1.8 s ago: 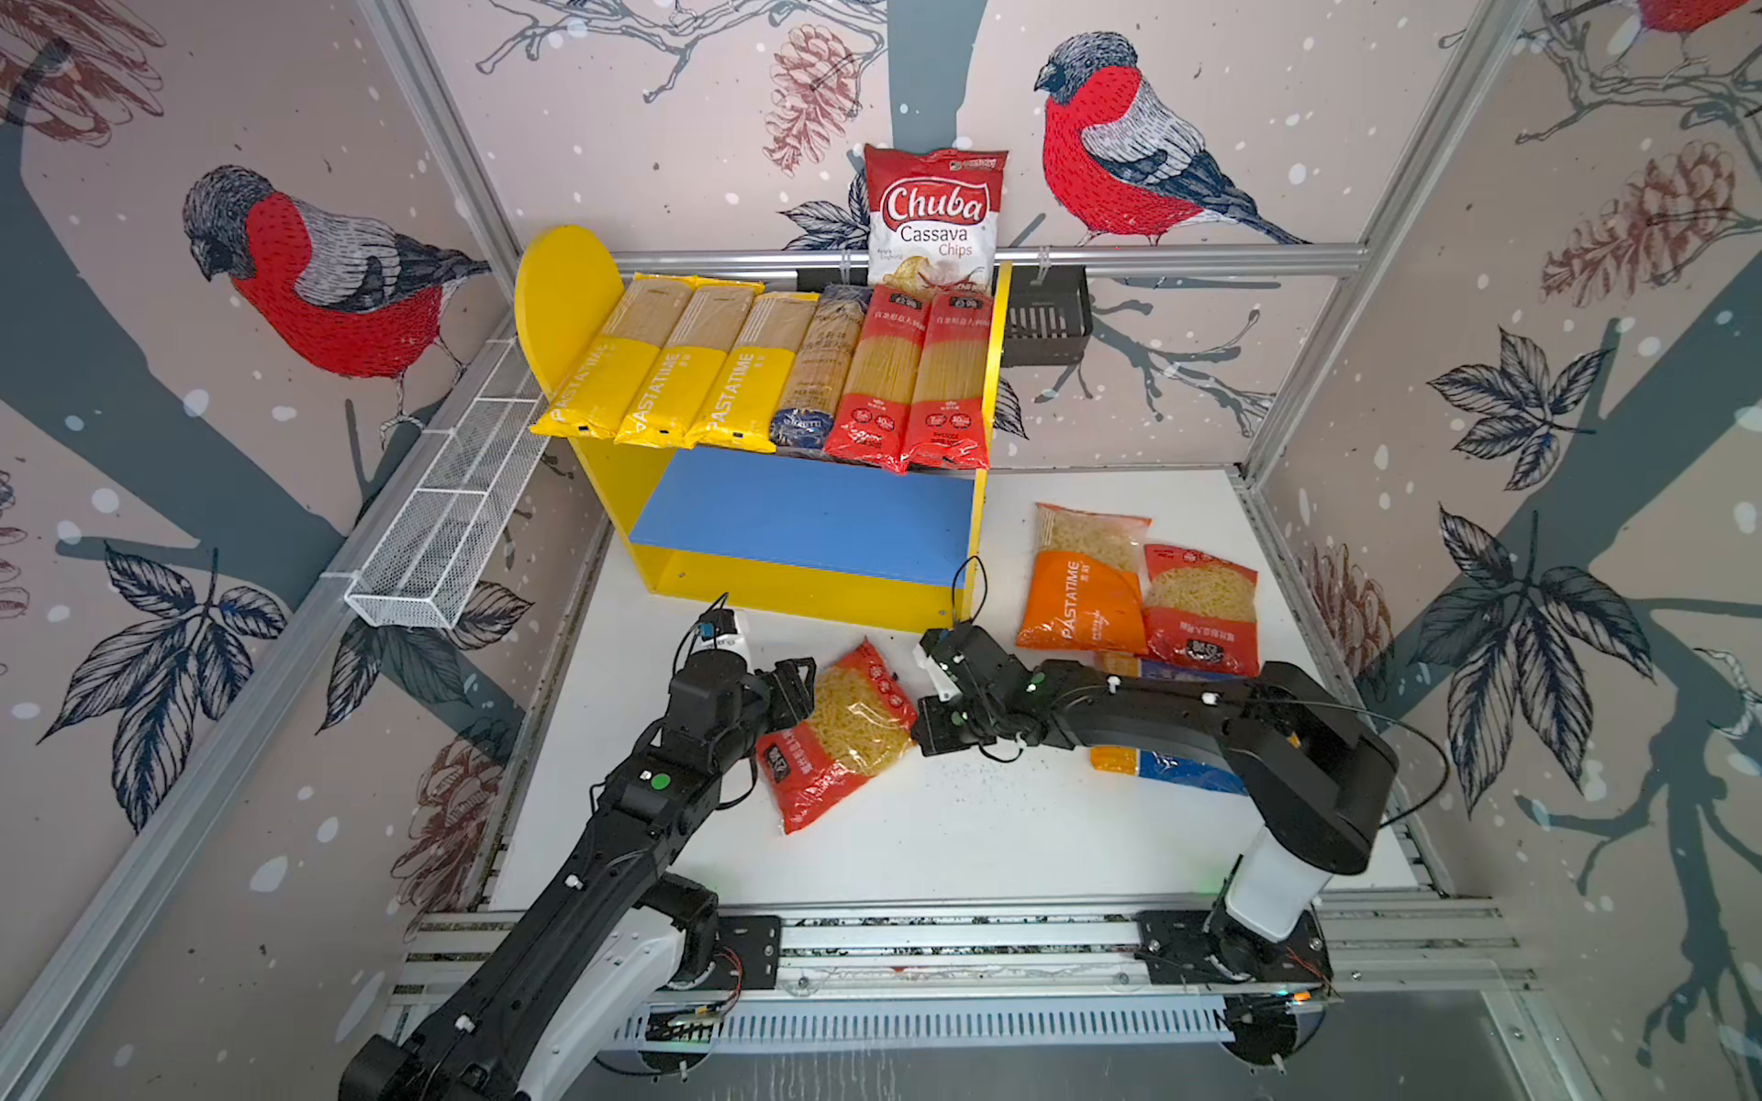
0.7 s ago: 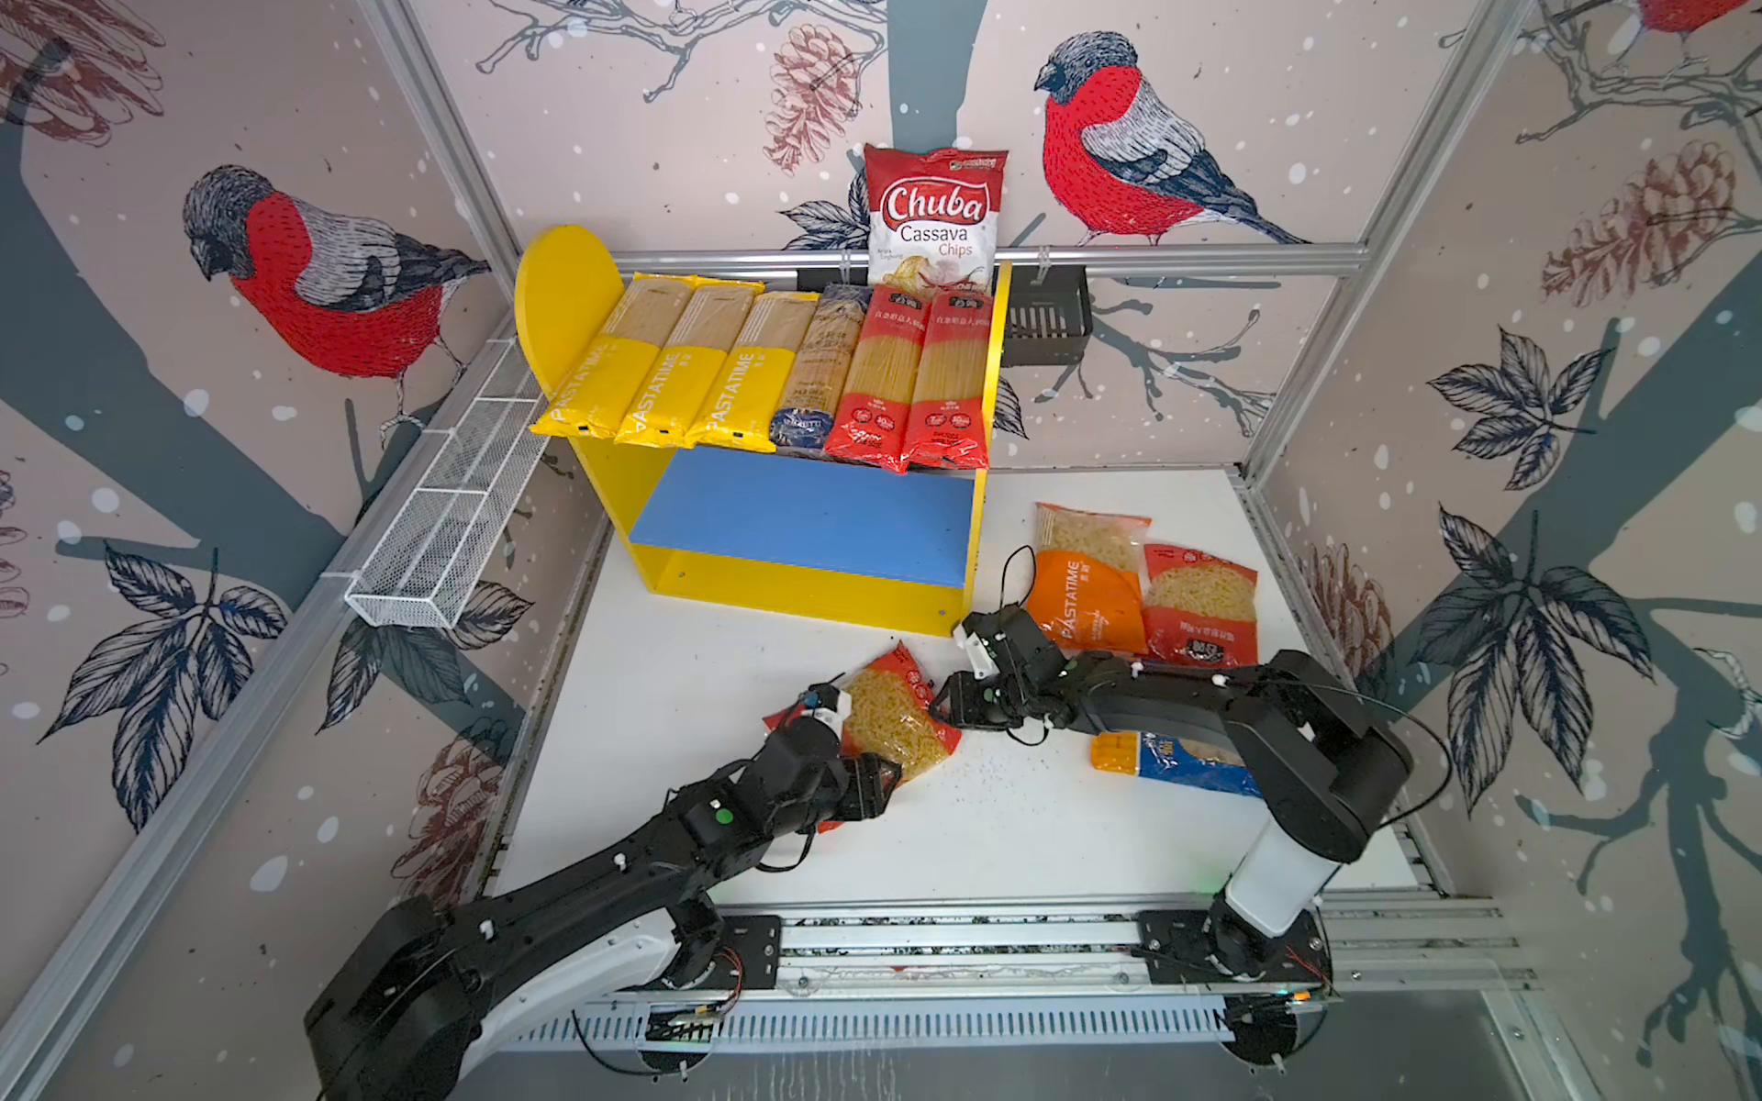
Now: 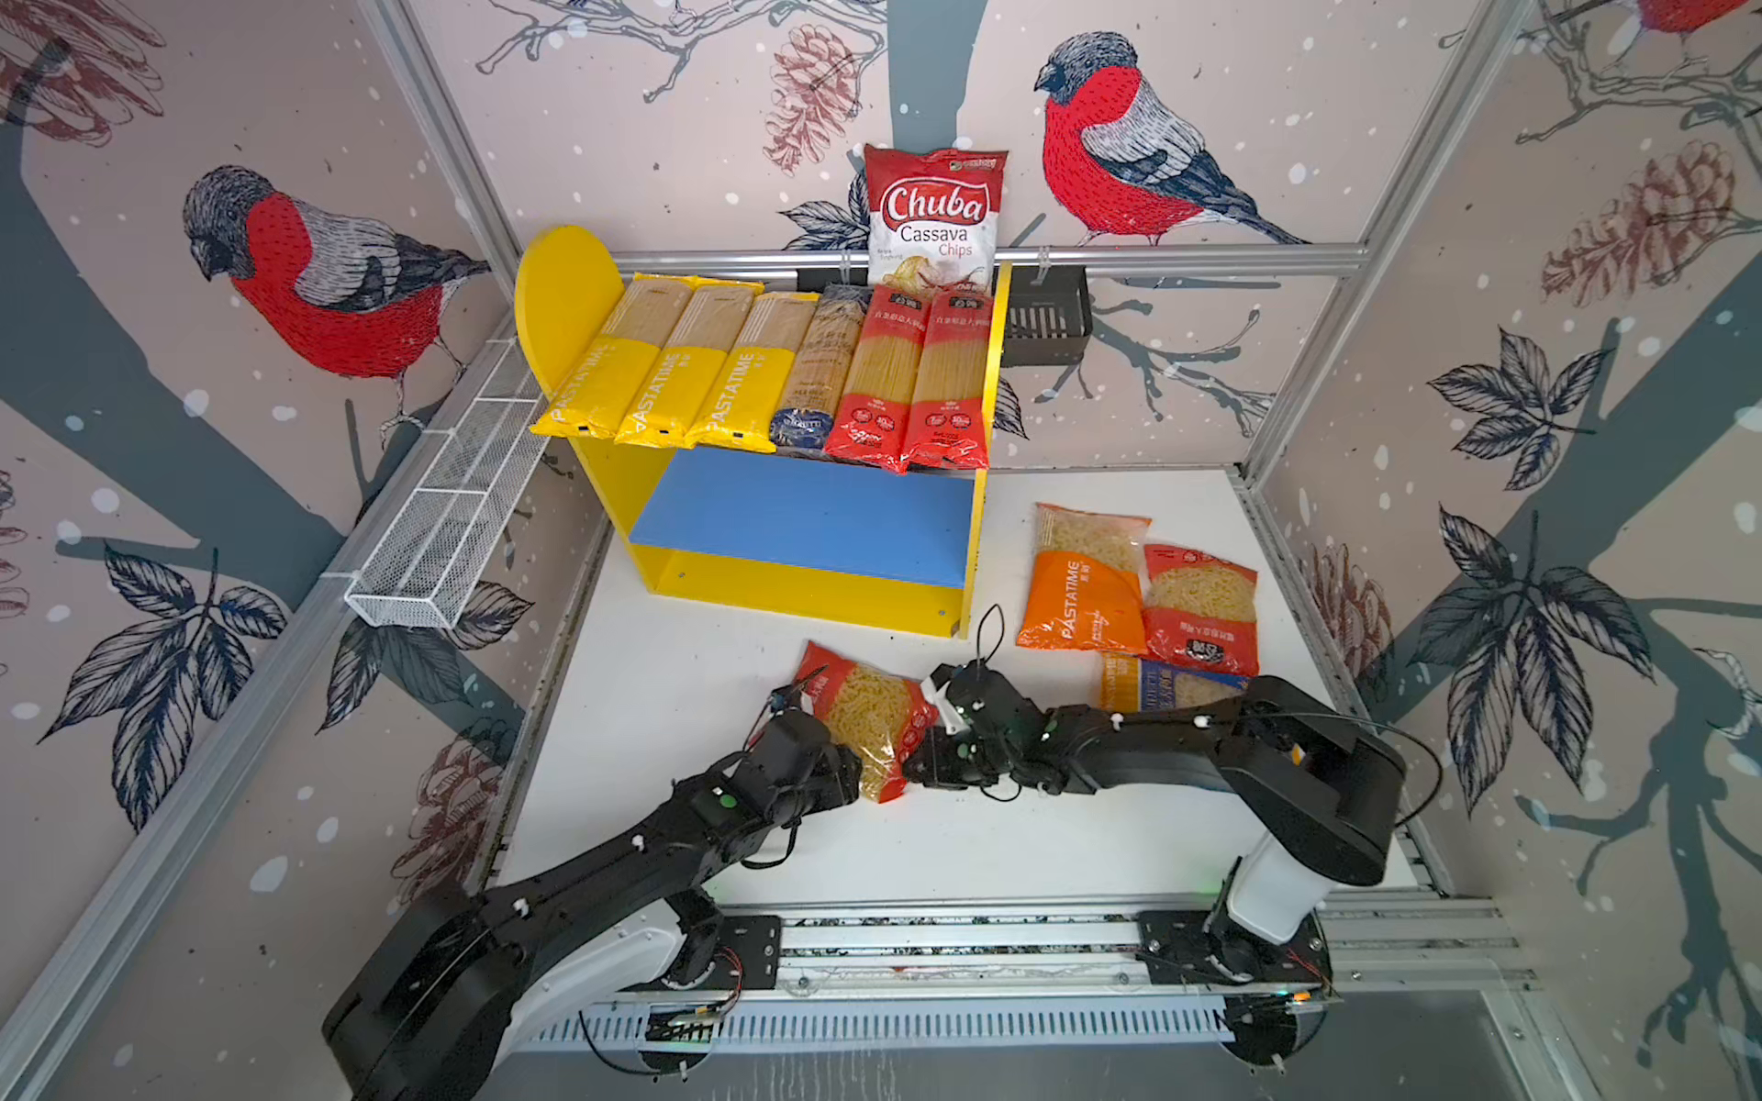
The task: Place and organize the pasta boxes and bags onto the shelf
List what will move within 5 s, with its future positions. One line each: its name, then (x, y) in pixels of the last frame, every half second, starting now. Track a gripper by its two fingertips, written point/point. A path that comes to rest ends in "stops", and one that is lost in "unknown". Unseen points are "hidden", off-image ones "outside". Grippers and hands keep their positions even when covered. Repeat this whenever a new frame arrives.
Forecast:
red pasta bag: (851, 721) (842, 732) (845, 732) (836, 732) (836, 730) (828, 683) (802, 613) (787, 564) (809, 539) (840, 550) (829, 537)
robot's left gripper: (818, 775)/(859, 764) (779, 751)/(821, 723) (789, 772)/(824, 742) (790, 755)/(813, 737) (798, 735)/(806, 730) (781, 682)/(790, 677) (715, 624)/(737, 610) (707, 628)/(733, 612) (715, 646)/(741, 629) (740, 665)/(770, 641) (758, 641)/(779, 606)
robot's right gripper: (902, 771)/(905, 771) (870, 755)/(888, 754) (907, 717)/(939, 720) (869, 736)/(883, 737) (865, 742)/(869, 742) (854, 692)/(857, 692) (813, 589)/(815, 589) (783, 526)/(786, 525) (808, 514)/(811, 513) (858, 543)/(861, 544) (842, 534)/(844, 536)

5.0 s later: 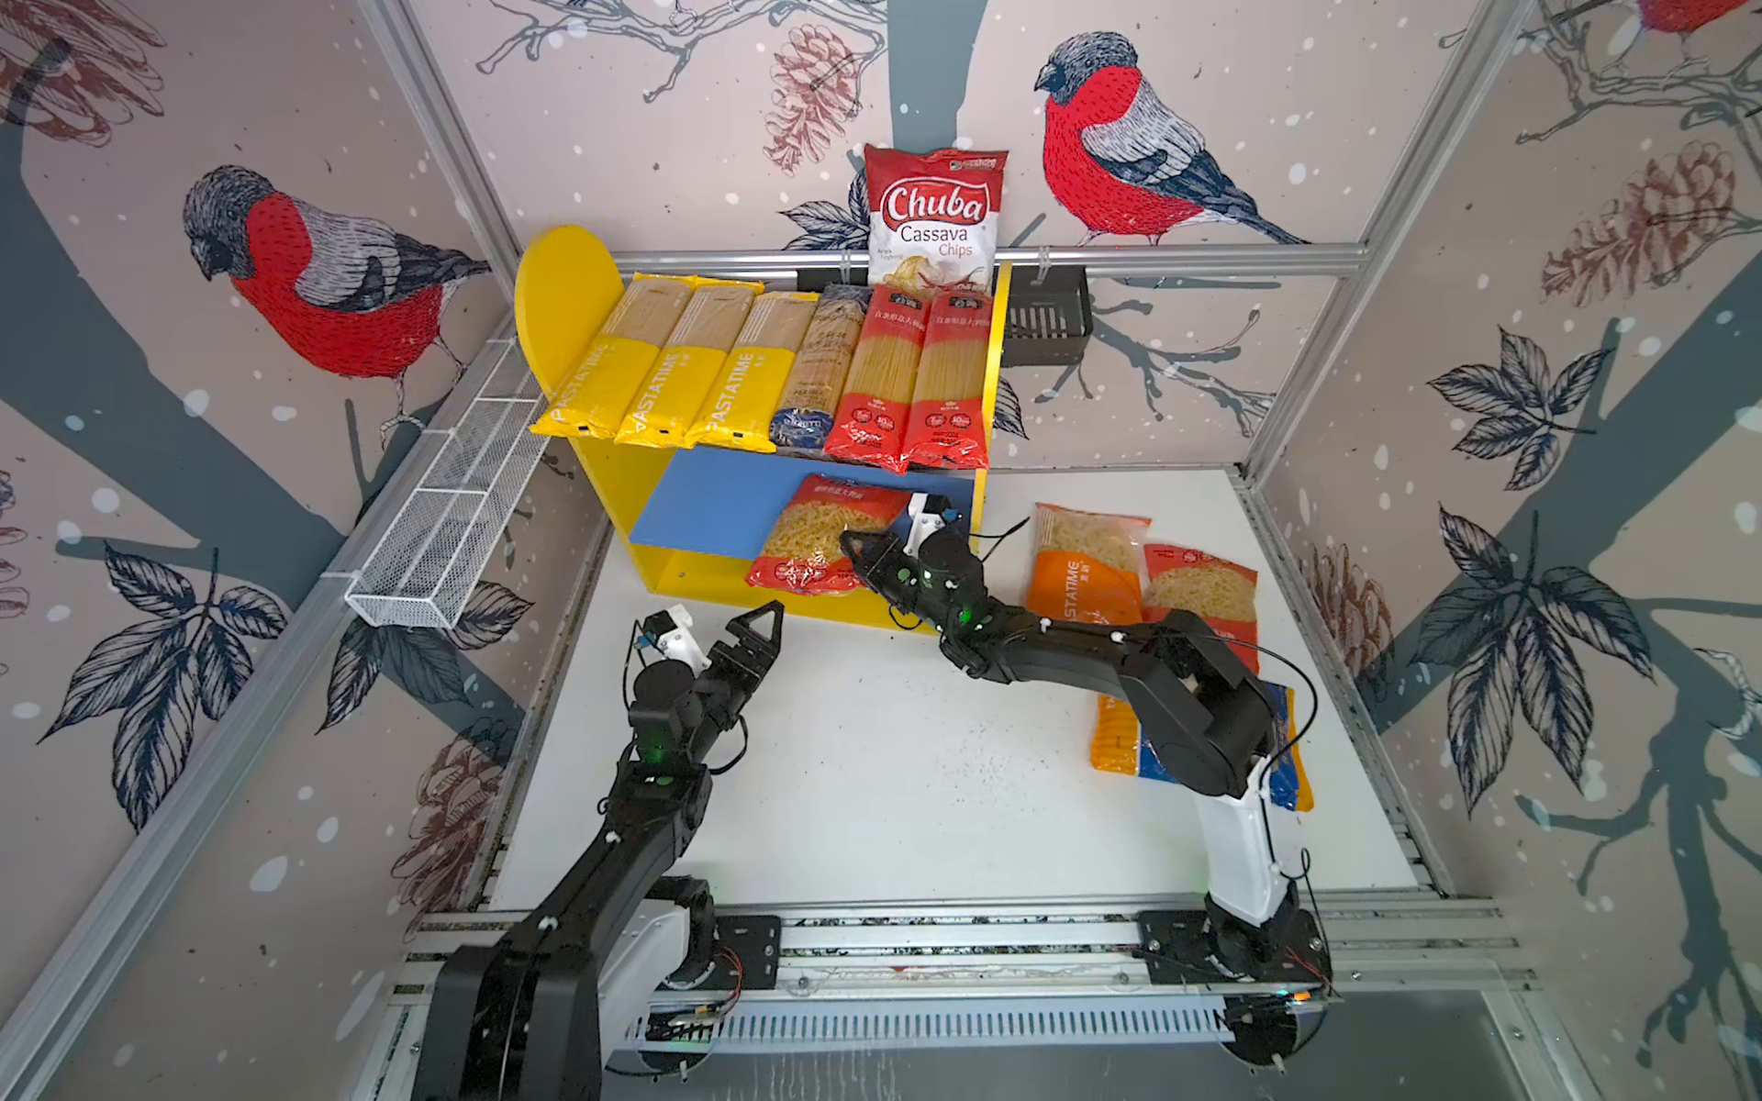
red pasta bag: (829, 537) (827, 537) (823, 534) (794, 525) (730, 509) (697, 506) stops
robot's left gripper: (758, 641)/(779, 606) (791, 598)/(804, 568) (808, 566)/(811, 557) (773, 547)/(775, 542) (706, 534)/(707, 529) (679, 536)/(680, 531) (692, 539)/(697, 521) (699, 563)/(704, 538) (711, 554)/(713, 543) (709, 565)/(717, 534) (799, 632)/(826, 612)
robot's right gripper: (842, 534)/(844, 536) (838, 551)/(842, 557) (827, 551)/(838, 566) (846, 609)/(862, 623) (862, 633)/(881, 643) (879, 637)/(898, 646) (878, 635)/(897, 644) (869, 638)/(890, 647) (871, 639)/(893, 648) (922, 655)/(947, 662) (1126, 583)/(1154, 602)

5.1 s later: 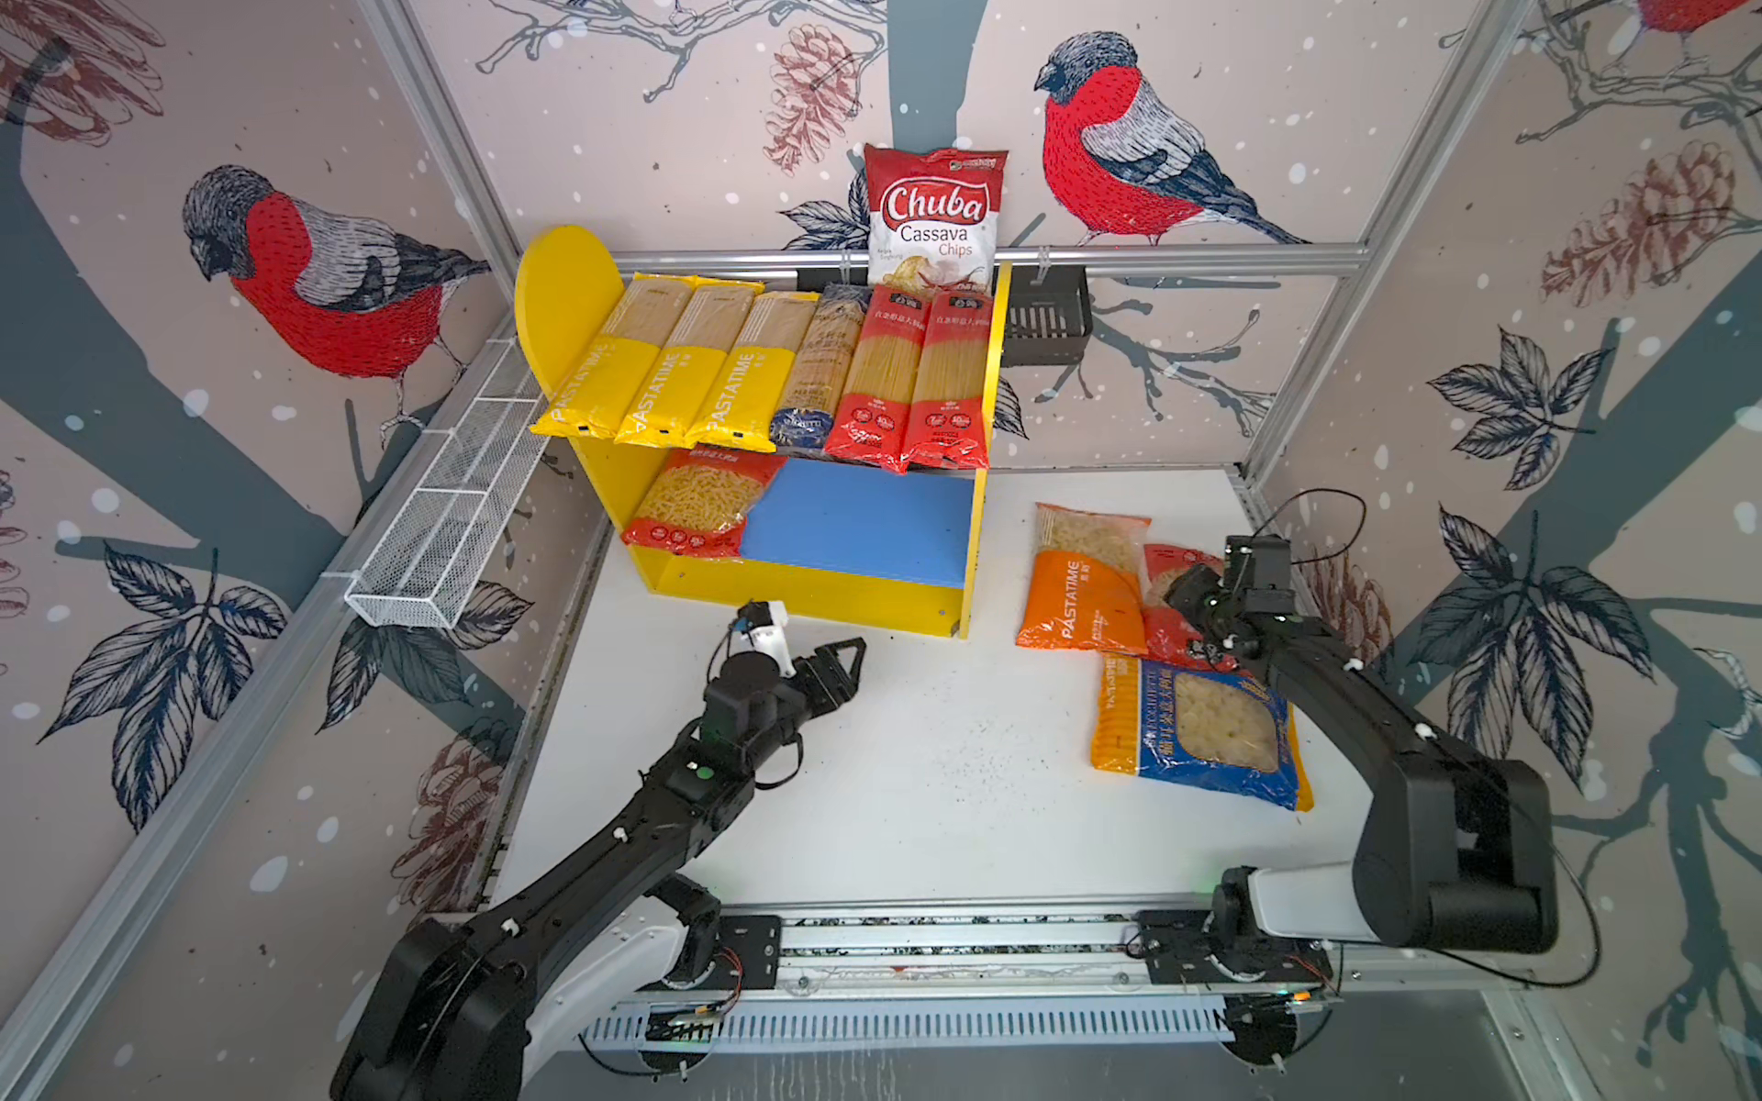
red pasta bag: (1200, 608) (1200, 608) (1198, 606) (1192, 603) (1192, 608) (1195, 608) (1195, 601) (1147, 619) (1045, 667) (965, 697) (940, 708)
robot's left gripper: (830, 657)/(862, 643) (897, 674)/(935, 671) (905, 673)/(942, 671) (904, 669)/(942, 667) (902, 667)/(939, 665) (906, 671)/(943, 669) (904, 672)/(940, 670) (902, 672)/(938, 669) (888, 689)/(924, 686) (857, 688)/(892, 683) (802, 693)/(841, 680)
robot's right gripper: (1175, 584)/(1206, 610) (1225, 612)/(1271, 657) (1213, 609)/(1244, 639) (1222, 598)/(1227, 603) (1218, 569)/(1246, 595) (1202, 602)/(1246, 639) (1219, 599)/(1223, 604) (1185, 561)/(1190, 566) (1060, 640)/(1066, 644) (948, 720)/(976, 735) (866, 720)/(899, 722)

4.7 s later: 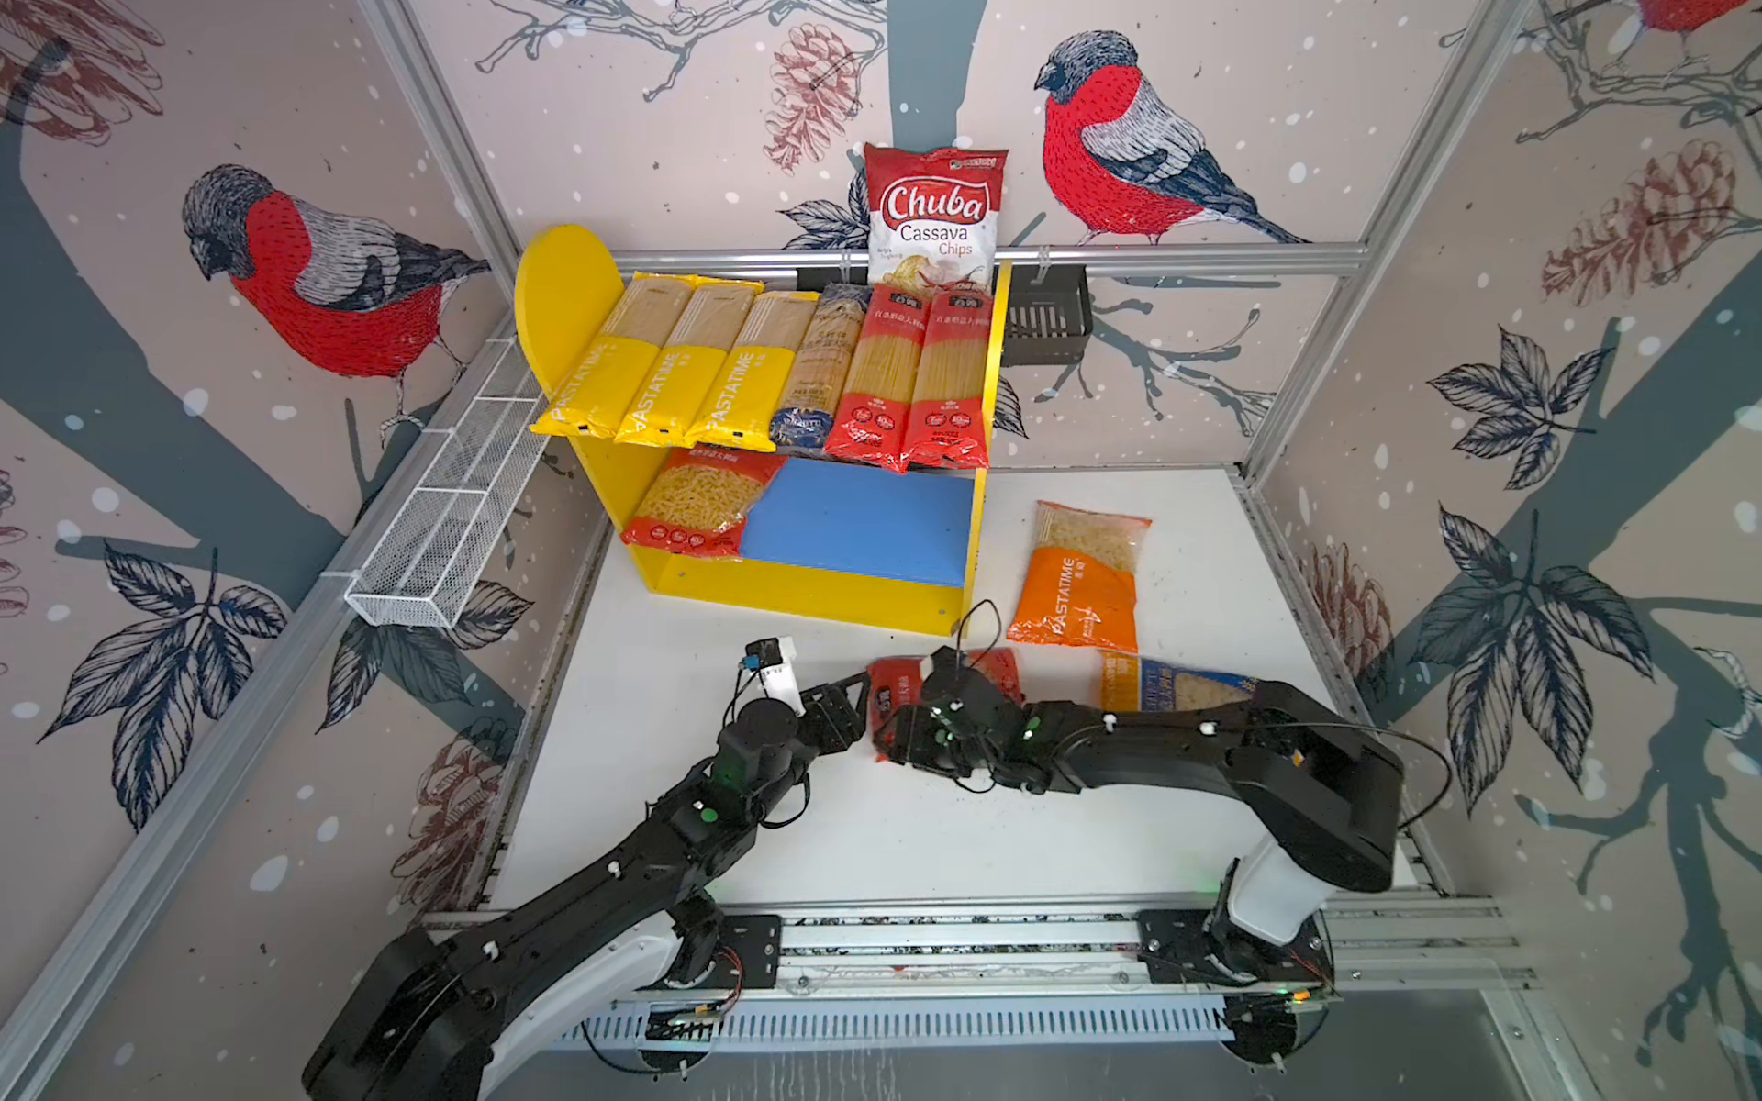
red pasta bag: (942, 705) (940, 710) (919, 720) (897, 727) (880, 728) (855, 728) (847, 727) (848, 727) (848, 722) (843, 695) (830, 634)
robot's left gripper: (831, 687)/(867, 678) (824, 707)/(865, 698) (873, 711)/(909, 704) (837, 729)/(866, 716) (823, 734)/(857, 717) (766, 734)/(806, 706) (776, 771)/(815, 743) (793, 765)/(820, 745) (806, 753)/(813, 748) (806, 729)/(810, 727) (784, 649)/(788, 647)
robot's right gripper: (876, 737)/(907, 746) (931, 685)/(964, 690) (948, 732)/(972, 734) (933, 712)/(956, 715) (958, 718)/(988, 722) (867, 771)/(895, 769) (892, 708)/(926, 717) (876, 703)/(895, 711) (878, 700)/(882, 702) (878, 684)/(880, 685) (863, 609)/(865, 610)

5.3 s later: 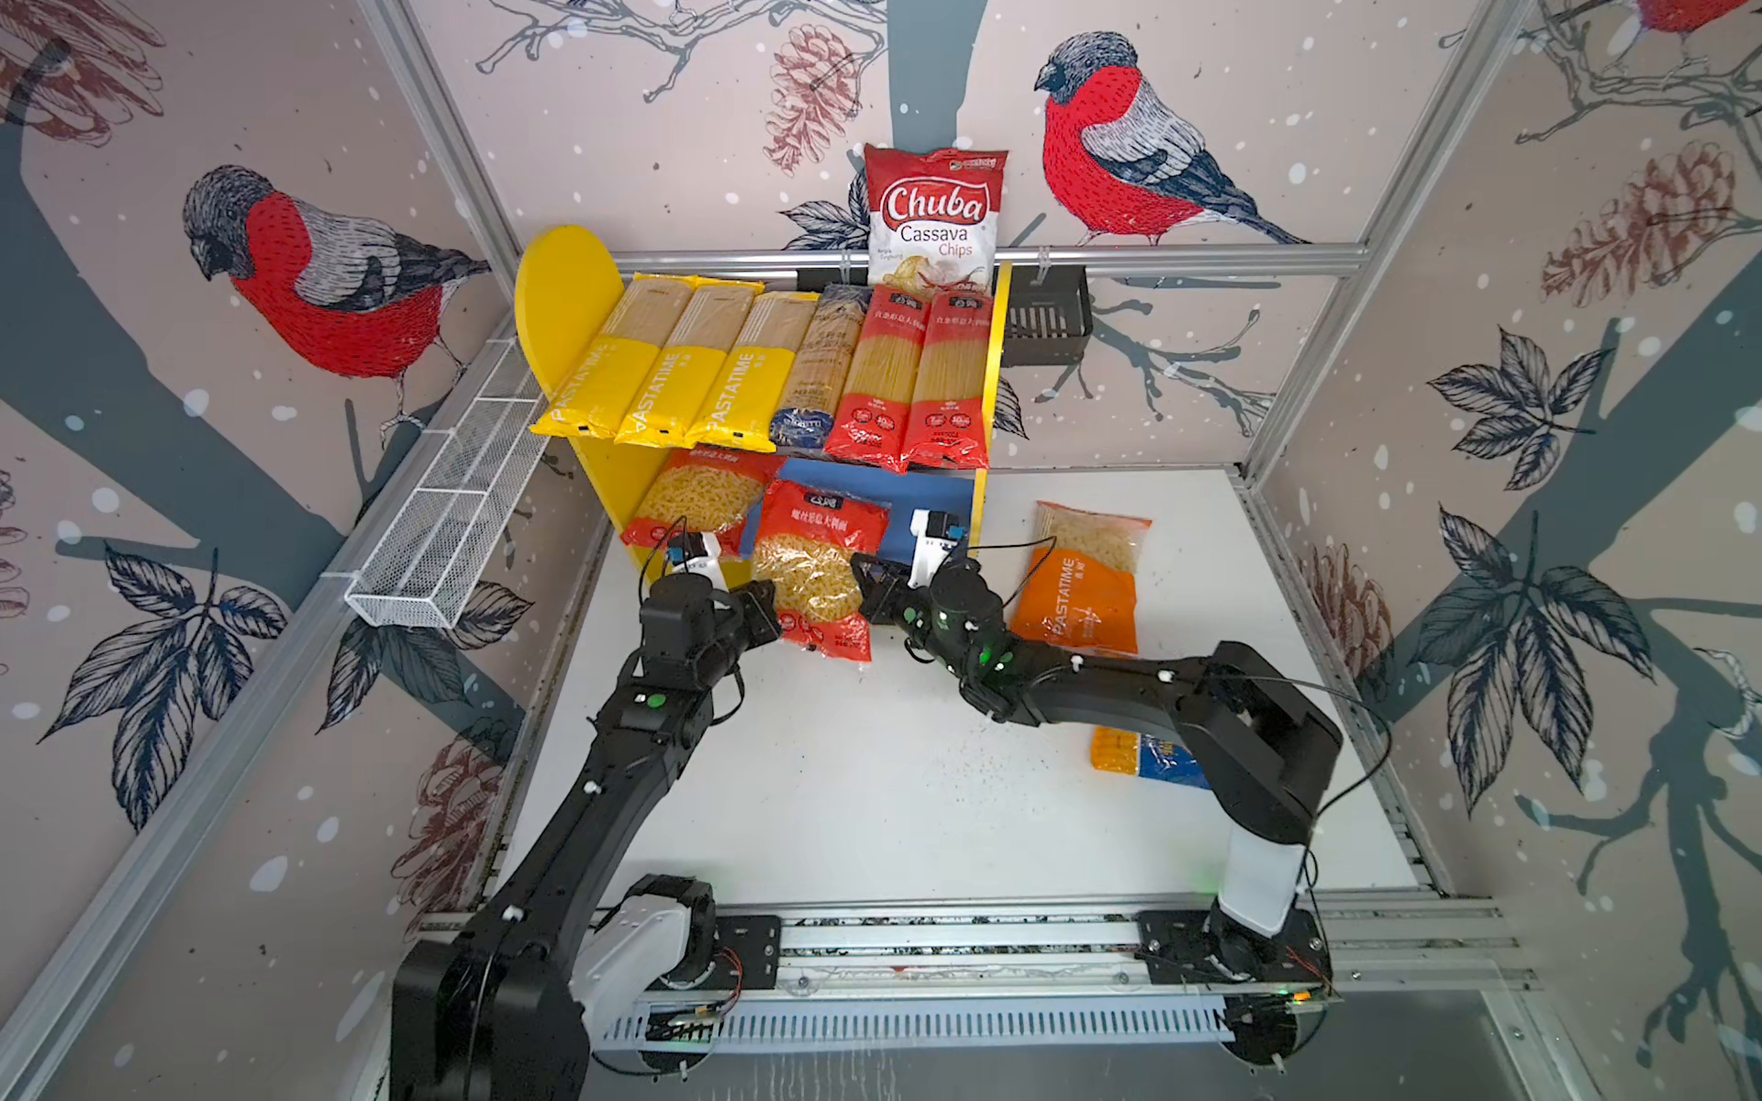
red pasta bag: (815, 570) (809, 525) stops
robot's left gripper: (765, 585)/(768, 583) (766, 535)/(769, 533) (761, 509)/(764, 508) (751, 510)/(761, 504) (753, 513)/(757, 511) (769, 513)/(773, 512) (752, 523)/(764, 518) (720, 524)/(756, 511) (756, 599)/(797, 591) (855, 691)/(895, 689) (867, 693)/(906, 689)
robot's right gripper: (855, 555)/(858, 555) (853, 510)/(868, 515) (846, 559)/(876, 566) (843, 563)/(872, 572) (837, 545)/(863, 555) (839, 558)/(850, 562) (836, 562)/(855, 568) (856, 585)/(879, 590) (974, 606)/(998, 615) (1113, 619)/(1151, 646) (1106, 623)/(1131, 642)

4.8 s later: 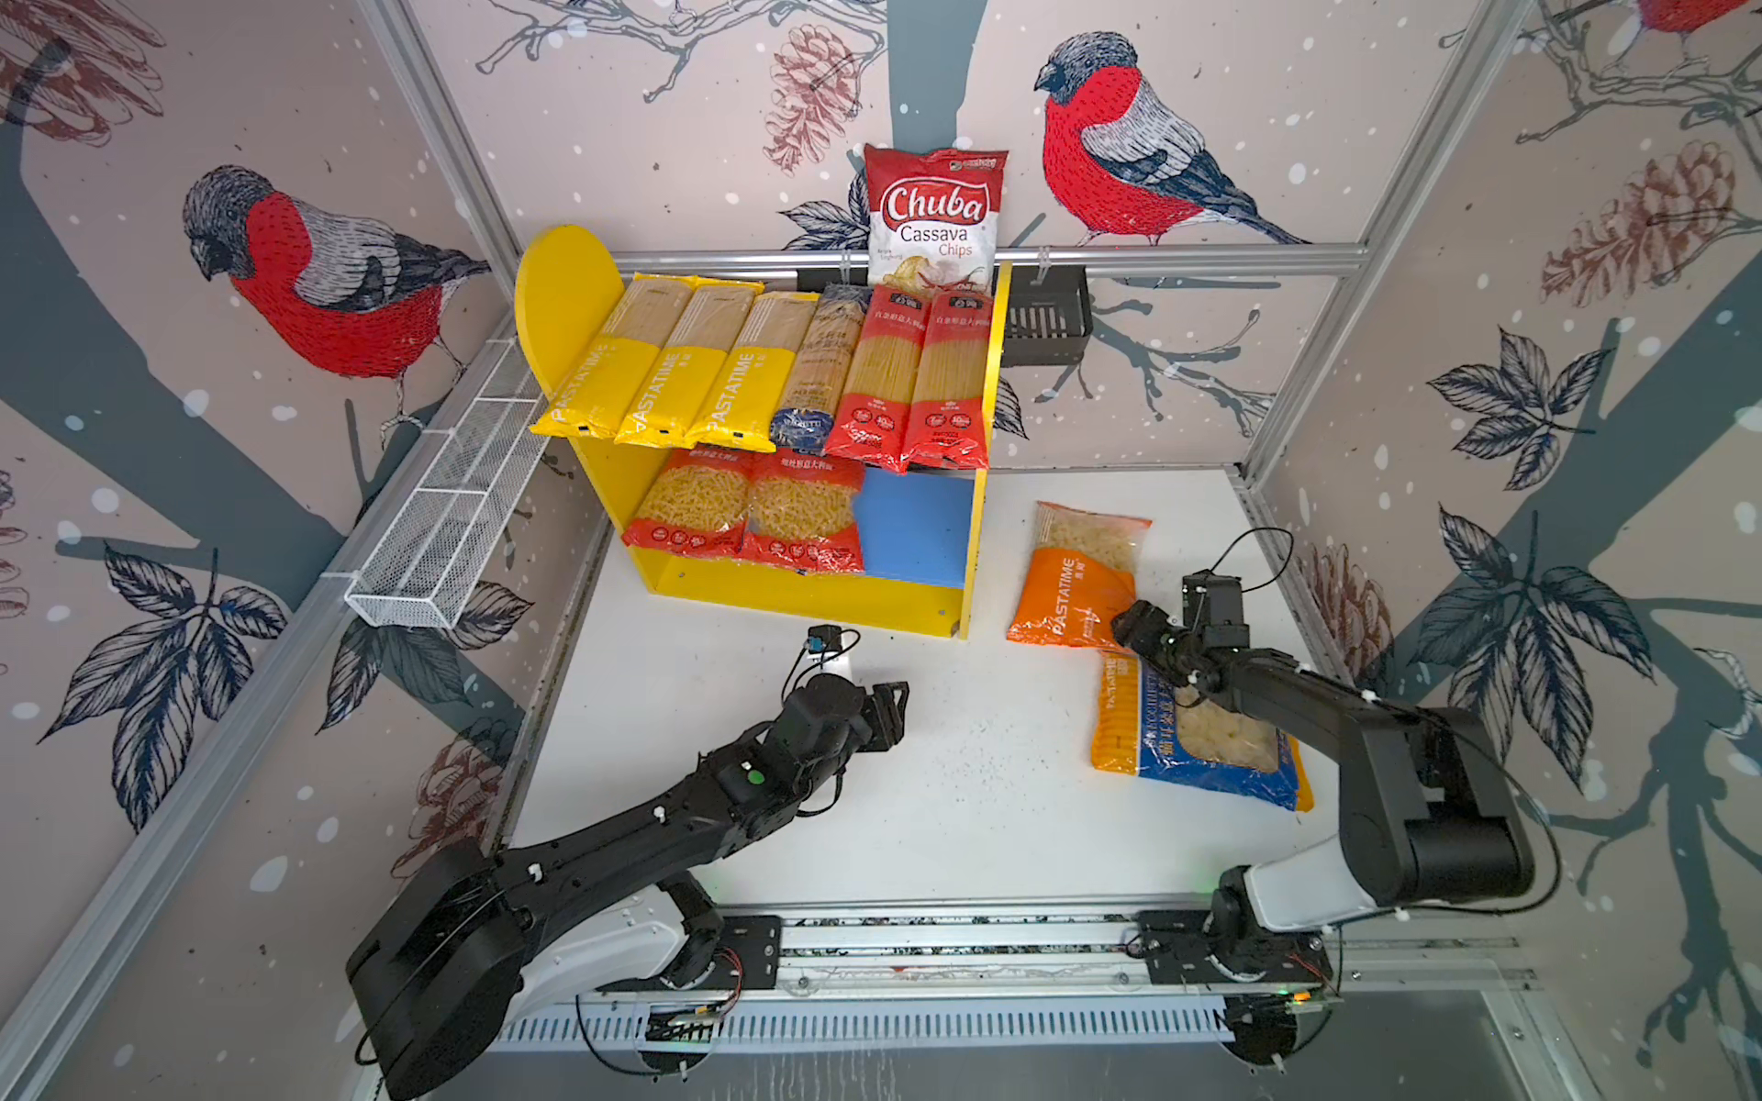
orange pasta bag: (1082, 578) (1076, 578) (1071, 578) (1071, 578) (1073, 582) (1060, 634) (998, 705) (1007, 705) stops
robot's left gripper: (867, 691)/(906, 688) (863, 698)/(902, 694) (872, 705)/(907, 698) (878, 703)/(913, 697) (876, 703)/(910, 697) (866, 706)/(902, 697) (840, 712)/(877, 700) (840, 735)/(885, 725) (860, 749)/(903, 741) (900, 748)/(940, 744) (935, 748)/(966, 748)
robot's right gripper: (1114, 622)/(1148, 648) (1109, 630)/(1116, 637) (1099, 628)/(1105, 632) (1104, 611)/(1135, 636) (1091, 627)/(1098, 633) (1072, 651)/(1076, 654) (965, 776)/(969, 777) (998, 731)/(1030, 744) (1038, 695)/(1077, 718) (1052, 666)/(1091, 689) (1042, 666)/(1068, 681)

